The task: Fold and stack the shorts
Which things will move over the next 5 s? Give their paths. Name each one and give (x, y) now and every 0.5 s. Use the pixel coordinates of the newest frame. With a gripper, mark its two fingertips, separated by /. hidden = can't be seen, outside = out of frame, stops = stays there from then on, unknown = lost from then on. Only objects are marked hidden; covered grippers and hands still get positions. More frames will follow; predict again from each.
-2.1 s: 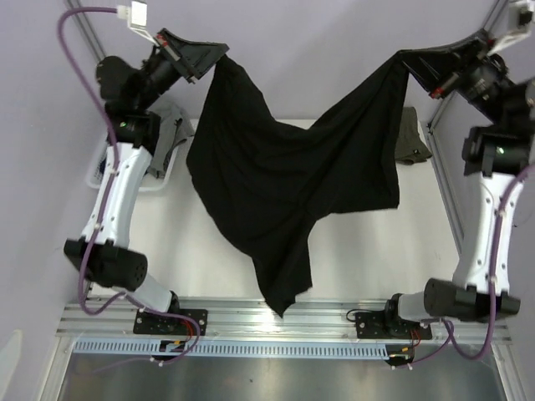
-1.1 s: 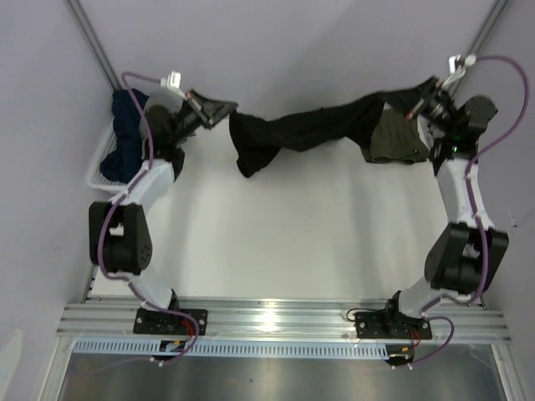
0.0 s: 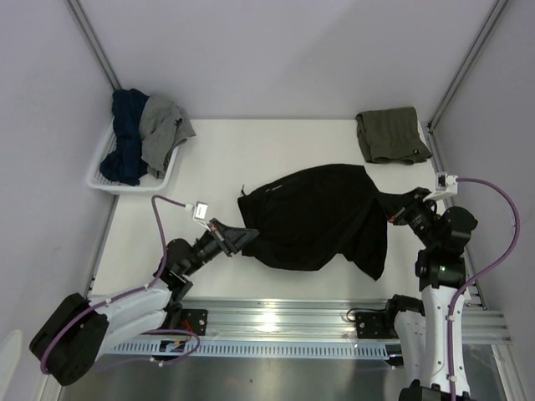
black shorts: (318, 216) (322, 215) (327, 198) (325, 196) (324, 195) (324, 195) (324, 195) (324, 195) (324, 195) (326, 188) (323, 185)
robot's left gripper: (257, 230)/(257, 230) (256, 228)/(256, 228) (232, 216)/(232, 216) (245, 209)/(255, 202) (264, 213)/(275, 206) (260, 221)/(273, 213) (267, 224)/(277, 217) (273, 216)/(276, 213) (273, 214)/(274, 212) (267, 198)/(267, 198) (257, 194)/(257, 194)
robot's right gripper: (378, 193)/(378, 193) (382, 176)/(382, 176) (378, 136)/(378, 136) (368, 132)/(368, 132) (367, 132)/(367, 132) (367, 132)/(367, 132) (366, 132)/(366, 132) (365, 132)/(365, 132) (364, 132)/(364, 132) (365, 125)/(365, 125) (358, 117)/(358, 117)

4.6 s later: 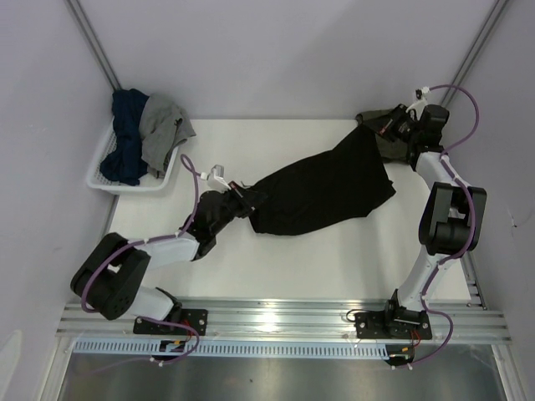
black shorts: (326, 186) (322, 185) (319, 184) stops
robot's left gripper: (266, 195)/(266, 195) (254, 192)/(254, 192) (249, 193)/(249, 193) (245, 193)/(245, 193) (233, 193)/(246, 185) (228, 201)/(246, 190) (239, 202)/(255, 192) (243, 198)/(258, 189) (247, 195)/(262, 187) (239, 196)/(256, 186) (247, 192)/(265, 183)
robot's right gripper: (365, 123)/(365, 123) (356, 118)/(356, 118) (353, 118)/(353, 118) (344, 128)/(345, 128) (338, 128)/(349, 135) (295, 160)/(303, 161) (275, 185)/(278, 185) stops

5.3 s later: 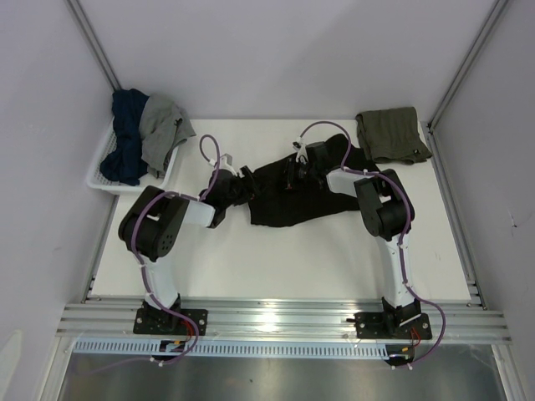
black shorts: (317, 184) (318, 184) (305, 191) (292, 198) (285, 201) stops
robot's left gripper: (251, 193)/(267, 186) (261, 193)/(264, 192) (252, 192)/(252, 192) (221, 194)/(222, 194) (217, 198)/(225, 196) (211, 201)/(232, 194) (211, 215)/(230, 205) (206, 224)/(224, 212) (213, 221)/(229, 211) (212, 228)/(226, 215) (213, 239)/(225, 223)
robot's right gripper: (276, 189)/(278, 189) (276, 190)/(278, 190) (265, 202)/(267, 202) (249, 210)/(258, 210) (306, 188)/(321, 192) (292, 197)/(306, 199) (247, 211)/(258, 212) (246, 211)/(246, 211) (257, 209)/(257, 209) stops

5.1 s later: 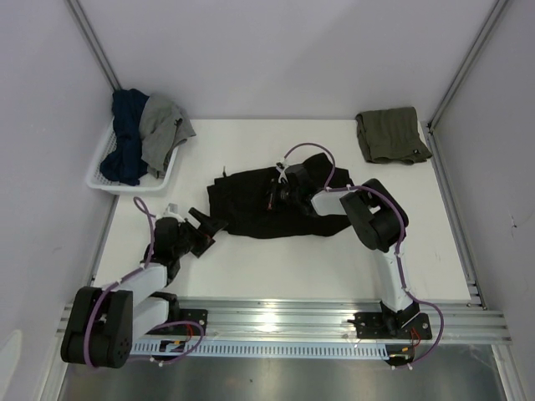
black shorts: (284, 200) (284, 200) (285, 201) (286, 201) (288, 204) (273, 214) (269, 216) (274, 216) (282, 214) (288, 215) (292, 218)
robot's left gripper: (214, 240)/(225, 223) (224, 235)/(230, 215) (220, 227)/(224, 207) (221, 218)/(223, 203) (221, 212)/(222, 210) (208, 195)/(208, 195) (202, 194)/(202, 194) (221, 194)/(221, 194) (251, 192)/(251, 192) (293, 213)/(293, 213) (320, 224)/(320, 224)
robot's right gripper: (258, 209)/(258, 209) (258, 208)/(258, 208) (258, 208)/(258, 208) (259, 209)/(259, 209) (260, 211)/(260, 211) (245, 220)/(245, 220) (251, 209)/(252, 209) (309, 211)/(310, 211) (325, 219)/(334, 223) (324, 223)/(332, 226) (323, 223)/(330, 226)

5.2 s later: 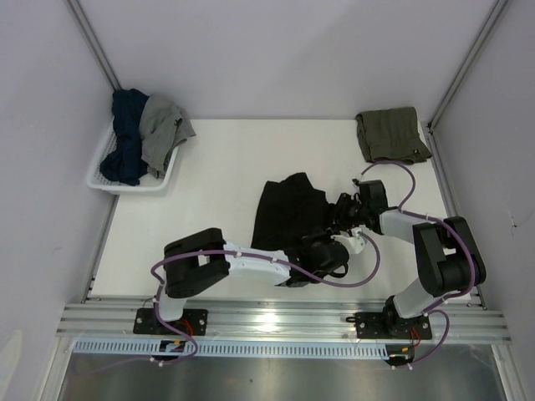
black shorts: (293, 220) (293, 219) (293, 219) (293, 220) (288, 219) (285, 218) (279, 216) (275, 214) (274, 215) (275, 212) (275, 211)
robot's left gripper: (319, 227)/(319, 228) (308, 211)/(329, 233) (290, 195)/(313, 209) (290, 195)/(313, 203) (292, 179)/(316, 186) (280, 177)/(304, 184) (266, 175)/(291, 178) (244, 163)/(267, 163) (256, 172)/(275, 175) (257, 179)/(275, 183) (244, 176)/(265, 178)
robot's right gripper: (324, 222)/(331, 226) (328, 223)/(336, 228) (330, 216)/(339, 221) (337, 212)/(347, 222) (321, 213)/(331, 222) (314, 214)/(323, 218) (312, 209)/(312, 209) (286, 195)/(286, 195) (278, 201)/(278, 201) (285, 185)/(285, 185) (289, 196)/(289, 196)

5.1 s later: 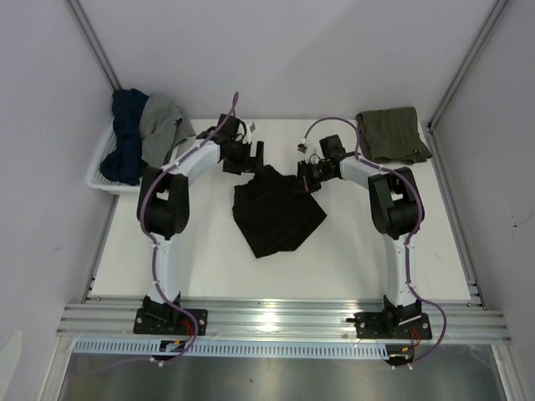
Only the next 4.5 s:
black shorts: (275, 211) (276, 209) (277, 207) (278, 206) (280, 201) (277, 199) (273, 198) (271, 198) (270, 201) (262, 210)
robot's left gripper: (242, 174)/(264, 175) (236, 179)/(258, 177) (247, 176)/(266, 180) (250, 194)/(264, 198) (243, 201)/(256, 204) (245, 202)/(246, 202) (231, 197)/(246, 198) (216, 179)/(238, 176) (224, 196)/(247, 193) (222, 199)/(246, 196)
robot's right gripper: (291, 196)/(291, 196) (294, 195)/(294, 195) (294, 194)/(294, 194) (295, 192)/(295, 192) (298, 187)/(298, 187) (297, 184)/(297, 184) (293, 182)/(296, 182) (287, 181)/(304, 182) (292, 190)/(309, 191) (271, 221)/(290, 223)

